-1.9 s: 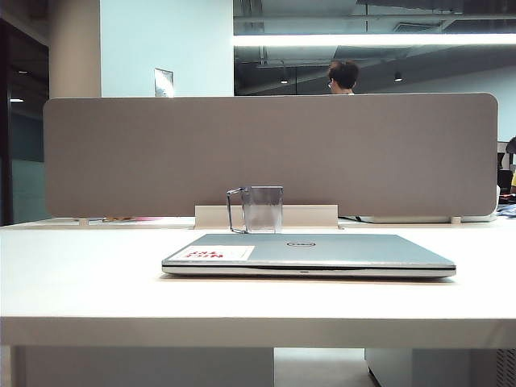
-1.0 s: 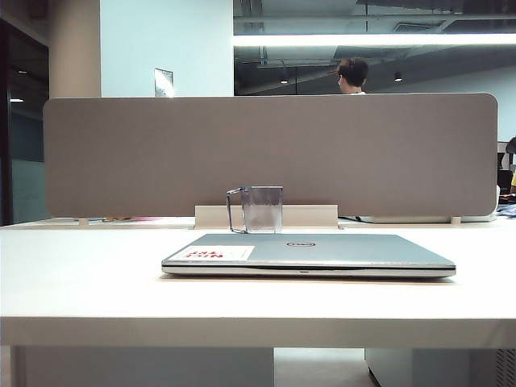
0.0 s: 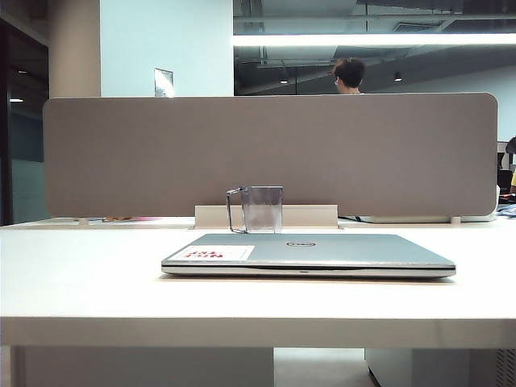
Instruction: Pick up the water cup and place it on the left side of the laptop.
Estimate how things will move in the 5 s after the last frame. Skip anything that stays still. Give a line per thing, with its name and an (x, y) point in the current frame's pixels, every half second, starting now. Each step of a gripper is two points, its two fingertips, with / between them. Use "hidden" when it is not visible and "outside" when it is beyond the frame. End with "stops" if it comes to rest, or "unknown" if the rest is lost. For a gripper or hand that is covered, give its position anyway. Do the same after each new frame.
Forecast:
robot's left gripper: outside outside outside (36, 15)/(37, 15) (119, 93)/(120, 92) (186, 146)/(187, 146) (214, 170)/(224, 169) (222, 202)/(241, 201) (223, 204)/(241, 203) (224, 205)/(240, 204) (220, 202)/(237, 202)

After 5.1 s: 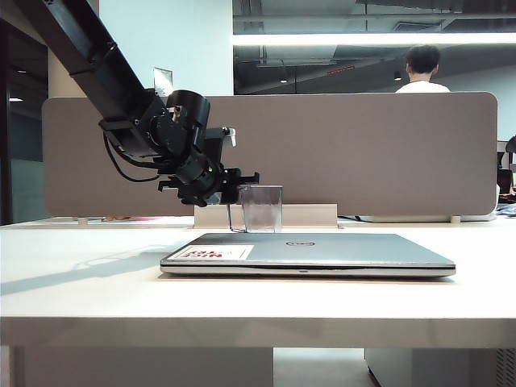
clear water cup with handle: (259, 210) (256, 210) (256, 210) (256, 210) (255, 210) (259, 206) (228, 184) (196, 161) (165, 157) (143, 189) (140, 185)
robot's left gripper: (219, 202)/(235, 201) (219, 199)/(232, 199) (224, 200)/(234, 200) (226, 207)/(233, 206) (226, 207)/(227, 207) (231, 202)/(233, 202) (190, 161)/(191, 161) (161, 125)/(162, 125) (134, 154)/(135, 155) (110, 173)/(112, 173) (104, 173)/(106, 173)

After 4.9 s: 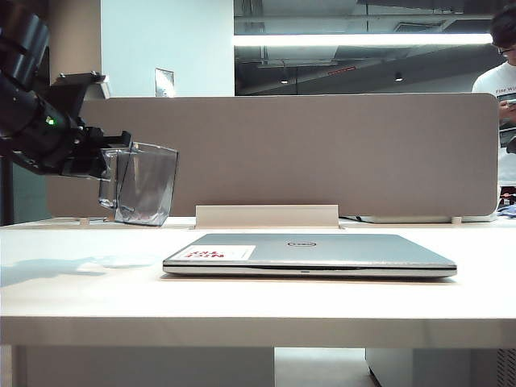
clear water cup with handle: (140, 184) (138, 189) (140, 216) (141, 224) stops
robot's left gripper: (105, 176)/(106, 176) (101, 182)/(103, 182) (105, 205)/(106, 205) (105, 218)/(106, 218) (102, 219)/(104, 219) (93, 221)/(110, 222) (81, 204)/(96, 204) (57, 191)/(58, 191) (29, 114)/(29, 114) (3, 89)/(4, 89) outside

